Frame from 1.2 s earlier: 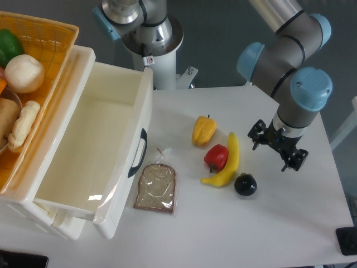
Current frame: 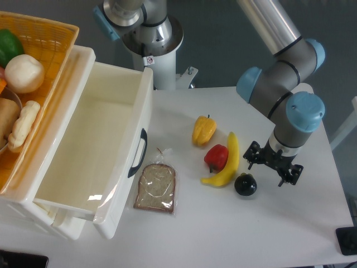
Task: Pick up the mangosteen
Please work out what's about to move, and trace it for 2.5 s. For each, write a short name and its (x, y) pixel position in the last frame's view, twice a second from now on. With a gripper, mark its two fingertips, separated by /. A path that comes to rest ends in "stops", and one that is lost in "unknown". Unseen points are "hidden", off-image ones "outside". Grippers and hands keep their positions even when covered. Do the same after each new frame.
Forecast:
dark mangosteen: (245, 185) (245, 185) (245, 185) (247, 185) (262, 185) (277, 184)
black robot gripper: (249, 169)/(279, 186) (241, 176)/(272, 191) (234, 180)/(264, 195) (236, 183)/(259, 195) (250, 182)/(273, 194) (264, 180)/(289, 194)

